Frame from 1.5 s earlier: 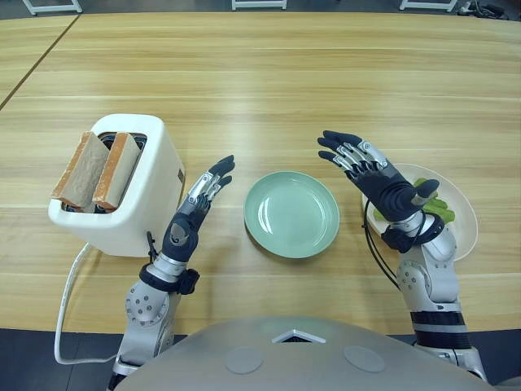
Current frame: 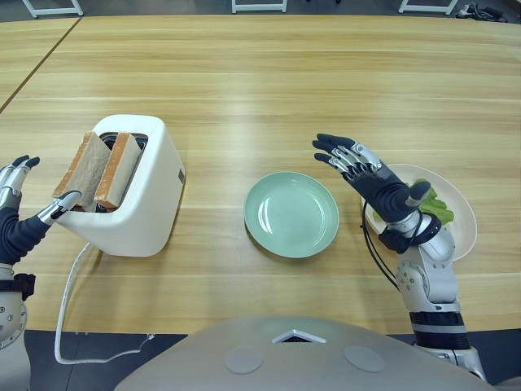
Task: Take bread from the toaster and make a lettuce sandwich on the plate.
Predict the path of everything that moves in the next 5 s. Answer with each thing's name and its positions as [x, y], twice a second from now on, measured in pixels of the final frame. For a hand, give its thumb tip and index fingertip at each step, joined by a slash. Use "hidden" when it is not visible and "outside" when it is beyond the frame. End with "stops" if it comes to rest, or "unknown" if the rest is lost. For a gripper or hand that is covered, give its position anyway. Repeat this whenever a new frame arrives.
slice of bread: [89, 174] [88, 174] [88, 173] [137, 158] [186, 142] [242, 143] [291, 192] [287, 208] stops
left robot hand: [80, 194]/[38, 160] [80, 193]/[54, 167] [81, 191]/[69, 174] [127, 170]/[118, 152] [172, 149]/[167, 130] [229, 145]/[229, 126] [289, 199]/[296, 180] [300, 235]/[302, 195] [295, 247]/[296, 185] [251, 225]/[268, 169] [233, 215]/[257, 162]
right robot hand: [428, 184]/[317, 136] [429, 184]/[317, 136] [429, 185]/[317, 136] [437, 176]/[332, 126] [445, 166]/[347, 117] [457, 155]/[364, 105] [471, 145]/[378, 94] [462, 147]/[366, 98] [443, 167]/[365, 120] [422, 207]/[394, 162] [413, 219]/[405, 180]

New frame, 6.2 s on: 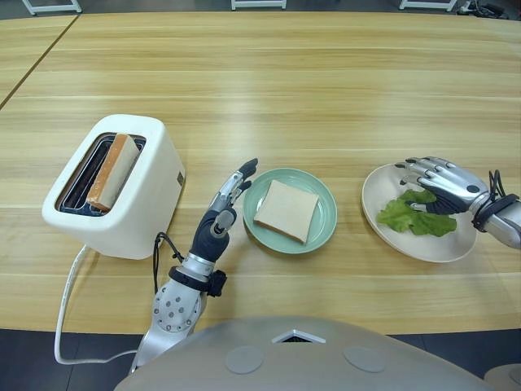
slice of bread: [116, 175] [116, 175] [116, 175] [116, 175] [116, 175] [116, 175] [116, 175] [116, 175] [114, 174] [110, 169] [101, 159]
green lettuce leaf: [416, 213] [415, 213] [403, 192] [383, 179] [329, 200] [298, 210] [299, 204] stops
left robot hand: [231, 212]/[256, 160] [232, 213]/[256, 161] [232, 213]/[256, 161] [232, 213]/[257, 161] [234, 211]/[259, 160] [234, 210]/[260, 160] [176, 211]/[210, 117] [94, 204]/[127, 73] [110, 189]/[108, 125] [112, 175]/[92, 152] [93, 162]/[80, 143]
right robot hand: [409, 204]/[401, 182] [399, 219]/[392, 185] [393, 199]/[386, 177] [378, 187]/[370, 174] [324, 205]/[313, 196] [292, 215]/[273, 197] [314, 211]/[284, 167] [342, 208]/[311, 149] [337, 214]/[307, 156] [333, 218]/[304, 160] [332, 219]/[304, 160]

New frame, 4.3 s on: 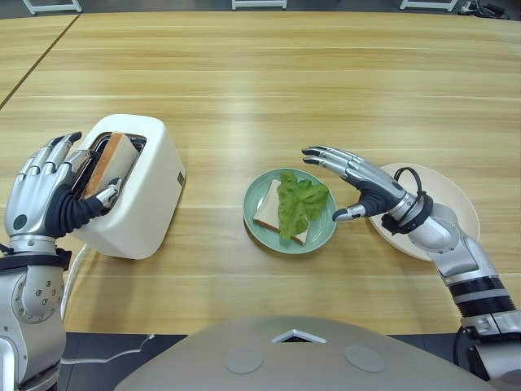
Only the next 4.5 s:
slice of bread: [113, 173] [105, 163] [124, 148] [187, 125] [248, 132] [305, 182] [298, 196] [294, 201] [293, 201] [287, 194]
green lettuce leaf: [300, 203] [300, 203] [300, 203] [300, 203] [300, 203] [300, 204] [297, 204] [295, 209] [294, 209] [287, 201]
left robot hand: [119, 180]/[97, 156] [101, 167]/[85, 146] [115, 151]/[106, 132] [177, 129]/[176, 108] [237, 135]/[242, 115] [291, 182]/[300, 168] [279, 209]/[290, 195] [298, 249]/[296, 190] [269, 284]/[276, 226] [261, 261]/[260, 241]
right robot hand: [334, 218]/[304, 160] [333, 219]/[304, 160] [333, 213]/[307, 154] [335, 196]/[315, 137] [340, 177]/[327, 119] [348, 152]/[345, 99] [339, 158]/[333, 104] [335, 165]/[326, 110] [380, 239]/[327, 182] [341, 251]/[316, 225]

